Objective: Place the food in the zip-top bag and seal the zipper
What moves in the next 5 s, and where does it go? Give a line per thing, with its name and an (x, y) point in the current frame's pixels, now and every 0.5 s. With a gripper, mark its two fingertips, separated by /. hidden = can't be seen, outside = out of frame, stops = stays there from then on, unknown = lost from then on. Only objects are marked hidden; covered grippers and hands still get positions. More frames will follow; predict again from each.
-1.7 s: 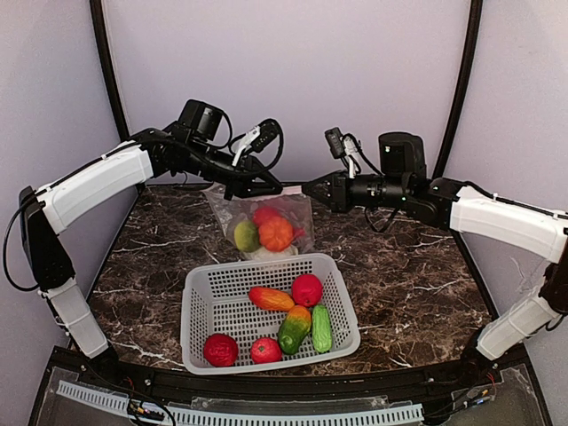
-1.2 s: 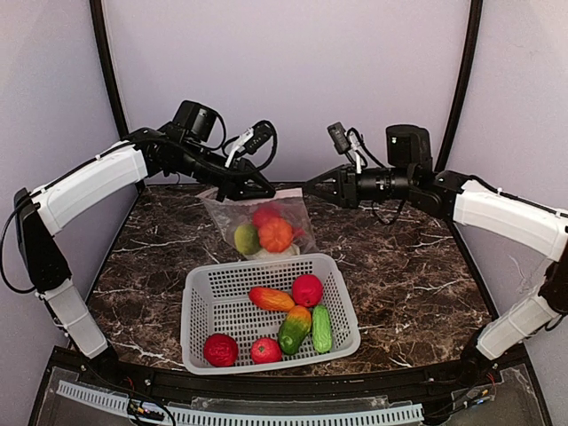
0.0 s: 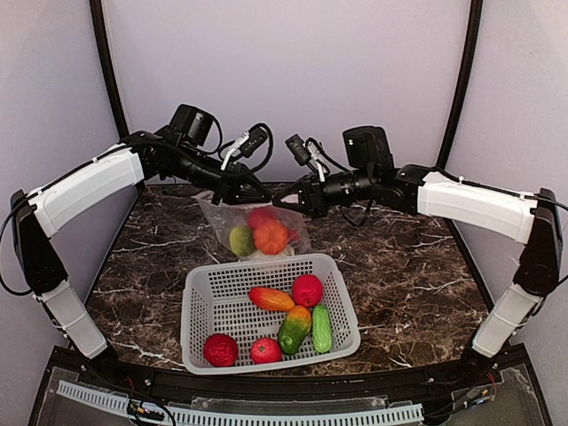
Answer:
clear zip-top bag of toy food: (259, 225) (260, 227) (261, 228) (271, 227) (283, 225) stops
left gripper: (271, 200)/(272, 197) (272, 198)/(272, 196) (272, 197)/(273, 195) (262, 198)/(261, 185) (249, 199)/(246, 173) (265, 202)/(263, 181) (282, 205)/(281, 189) (285, 206)/(283, 188) (287, 208)/(285, 186) (289, 201)/(289, 190) (290, 197)/(291, 194)
right gripper: (272, 203)/(273, 197) (275, 202)/(276, 197) (277, 201)/(278, 196) (287, 199)/(288, 195) (299, 198)/(300, 194) stops

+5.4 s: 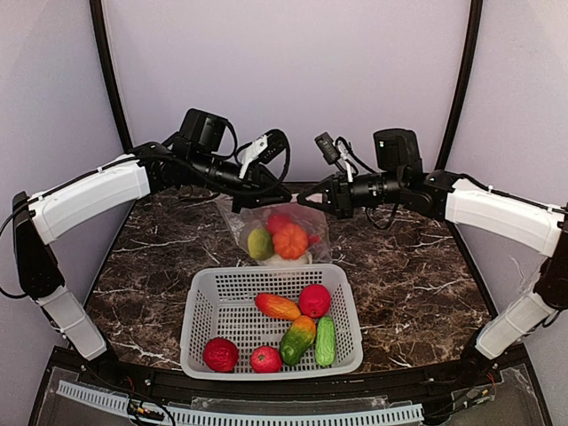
clear zip-top bag of toy food: (280, 226) (287, 226) (290, 225) (291, 226) (290, 231) (290, 233) (290, 232) (289, 232) (289, 231) (289, 230) (285, 230)
left gripper: (291, 199)/(292, 196) (279, 203)/(274, 186) (252, 194)/(241, 174) (254, 204)/(249, 189) (259, 208)/(259, 203) (261, 212)/(261, 208) (260, 208)/(260, 205) (260, 208)/(260, 205) (259, 207)/(259, 204) (257, 205)/(257, 202) (253, 203)/(253, 200)
right gripper: (297, 201)/(298, 197) (306, 194)/(307, 191) (307, 194)/(308, 191) (306, 197)/(306, 194) (303, 190)/(304, 182) (291, 194)/(294, 186) (288, 213)/(289, 207) (293, 211)/(295, 206) (296, 207)/(297, 203) stops

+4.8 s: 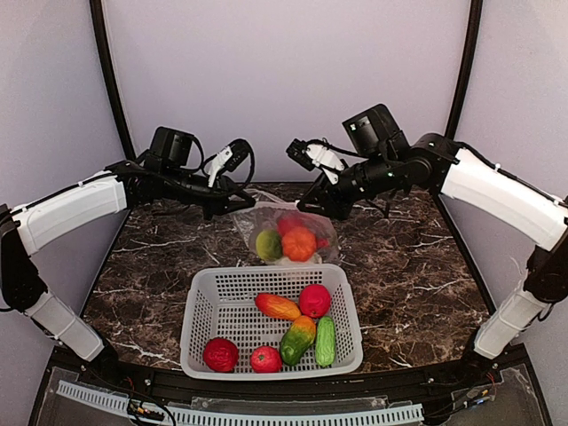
clear zip-top bag of toy food: (288, 230) (281, 229) (280, 230) (280, 232) (280, 234) (280, 235) (280, 235) (280, 235) (277, 232) (274, 228) (269, 229)
left gripper: (255, 204)/(255, 201) (250, 202)/(250, 199) (251, 203)/(251, 200) (265, 207)/(265, 199) (285, 212)/(284, 198) (293, 214)/(291, 201) (295, 215)/(294, 207) (297, 216)/(297, 212) (293, 208)/(293, 204) (289, 199)/(289, 196) (279, 203)/(279, 200)
right gripper: (297, 208)/(298, 204) (303, 210)/(303, 205) (301, 209)/(301, 205) (300, 210)/(301, 206) (300, 212)/(301, 208) (301, 212)/(302, 208) (302, 211)/(303, 207) (304, 210)/(305, 207) (302, 201)/(303, 198) (299, 191)/(300, 188) (303, 195)/(304, 192)

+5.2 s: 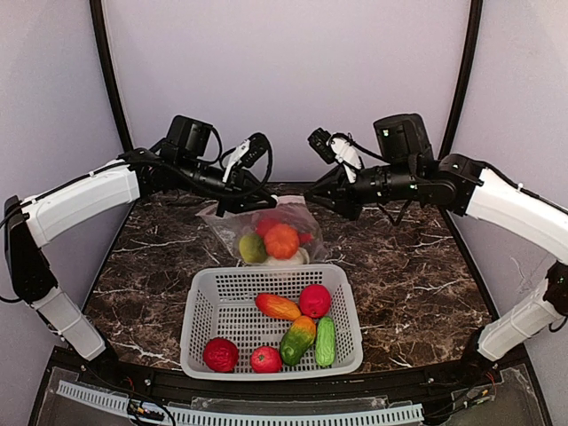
left gripper: (276, 205)/(276, 201) (267, 210)/(267, 206) (267, 211)/(267, 207) (259, 212)/(258, 201) stops
right gripper: (304, 197)/(305, 193) (294, 208)/(296, 201) (277, 208)/(278, 205) (277, 207)/(278, 203) (269, 209)/(270, 204) (262, 208)/(263, 204) (263, 207)/(264, 203) (266, 206)/(267, 202) (270, 206)/(271, 202) (271, 206)/(272, 202) (279, 203)/(280, 198)

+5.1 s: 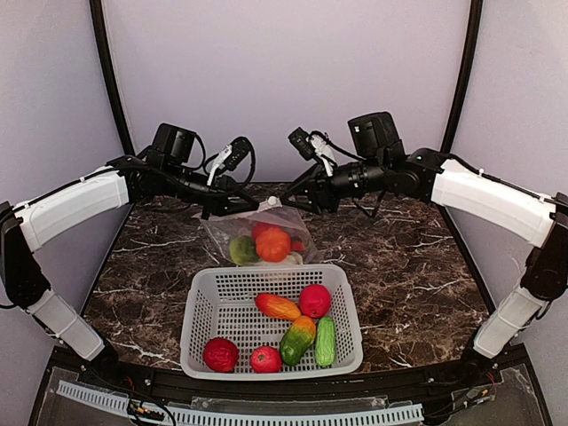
clear zip-top bag of toy food: (262, 233) (262, 234) (262, 234) (261, 235) (261, 236) (264, 234) (267, 231) (268, 230) (267, 229) (254, 215) (233, 192)
left gripper: (258, 208)/(258, 204) (260, 210)/(259, 201) (261, 212)/(259, 197) (268, 210)/(267, 200) (275, 208)/(275, 204) (278, 204)/(278, 201) (280, 200)/(280, 196) (280, 198)/(280, 195) (279, 197)/(279, 194) (264, 176)/(264, 173) (241, 143)/(240, 139)
right gripper: (281, 202)/(282, 197) (281, 203)/(282, 199) (281, 204)/(282, 201) (281, 205)/(282, 201) (281, 206)/(281, 202) (285, 202)/(286, 198) (291, 196)/(292, 193) (295, 194)/(296, 191) (298, 193)/(299, 189) (293, 188)/(294, 184) (284, 182)/(283, 176)

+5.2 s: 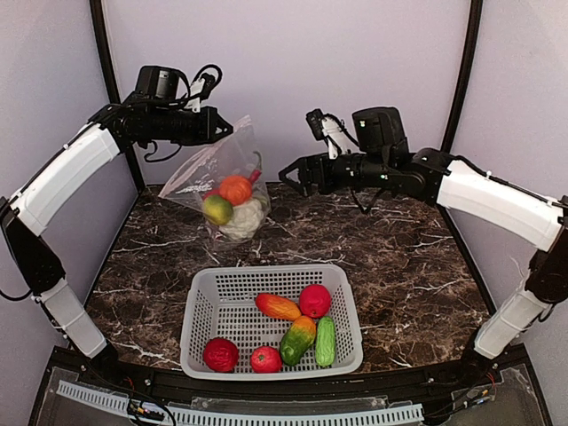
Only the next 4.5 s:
clear zip-top bag of toy food: (225, 185) (238, 207) (257, 227) (267, 239) (281, 220) (299, 185) (281, 196) (264, 222) (264, 223) (260, 226)
left gripper: (233, 131)/(233, 128) (228, 161)/(227, 156) (225, 190)/(222, 184) (224, 206)/(221, 200) (222, 202)/(220, 196) (219, 191)/(217, 186) (227, 185)/(220, 176) (241, 177)/(232, 163) (250, 166)/(249, 158) (251, 168)/(250, 163)
right gripper: (280, 179)/(280, 173) (279, 188)/(276, 181) (290, 203)/(285, 194) (305, 218)/(299, 209) (307, 192)/(305, 186) (288, 141)/(289, 137) (272, 159)/(273, 156) (265, 189)/(266, 186) (263, 191)/(264, 187) (262, 182)/(266, 174)

